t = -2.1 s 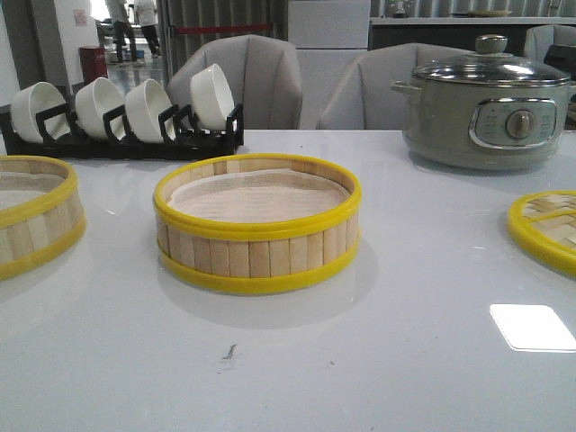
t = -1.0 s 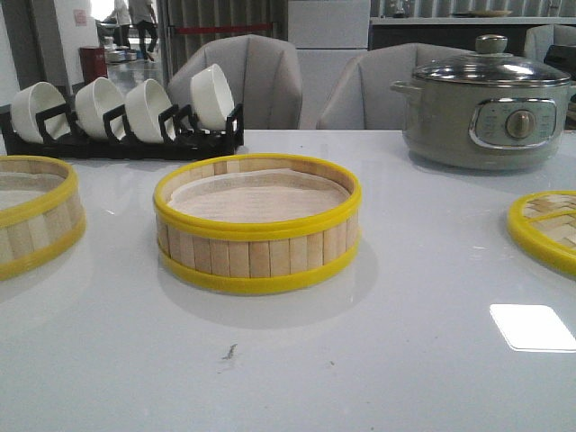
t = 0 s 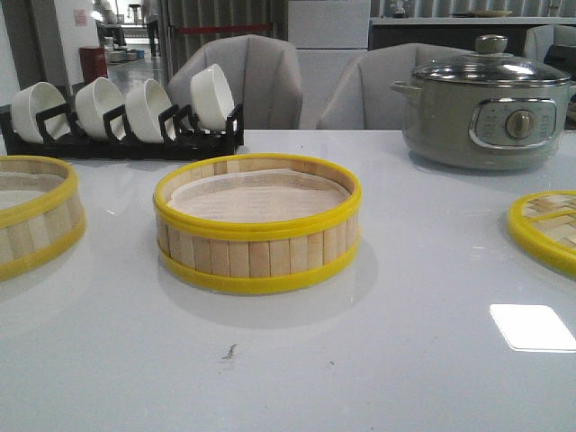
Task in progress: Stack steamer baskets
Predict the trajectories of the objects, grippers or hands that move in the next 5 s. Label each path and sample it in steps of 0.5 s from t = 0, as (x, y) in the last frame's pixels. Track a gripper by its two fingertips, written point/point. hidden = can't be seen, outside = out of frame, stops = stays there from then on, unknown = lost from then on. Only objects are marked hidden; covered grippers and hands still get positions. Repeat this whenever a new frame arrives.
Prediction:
left gripper: outside outside outside outside outside outside outside outside outside (2, 127)/(45, 135) (25, 181)/(88, 192)

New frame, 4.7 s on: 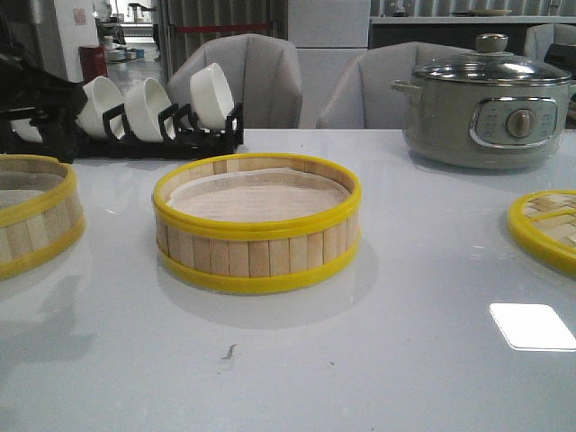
bamboo steamer basket with yellow rims: (36, 216) (36, 216) (36, 208) (79, 142) (193, 131) (252, 157) (253, 169) stops
left gripper: (4, 153)/(68, 162) (36, 197)/(99, 209) (54, 189)/(85, 198) (136, 119)/(156, 126) (273, 108)/(294, 115) (335, 145)/(358, 153) (335, 160)/(365, 171) (330, 156)/(371, 170) outside outside outside

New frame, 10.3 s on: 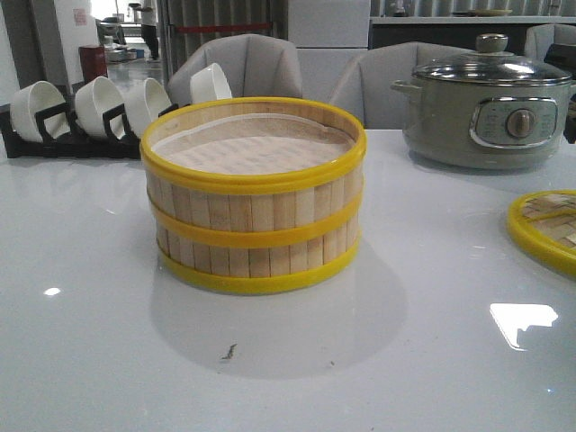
woven steamer lid with yellow rim: (548, 230) (548, 230) (459, 165) (370, 99) (274, 90) (247, 125) (260, 126) stops
right gripper: outside outside outside outside (268, 48)/(293, 46) (238, 83)/(264, 80) (249, 86)/(275, 82) (249, 88)/(275, 85) (246, 88)/(275, 83) outside outside

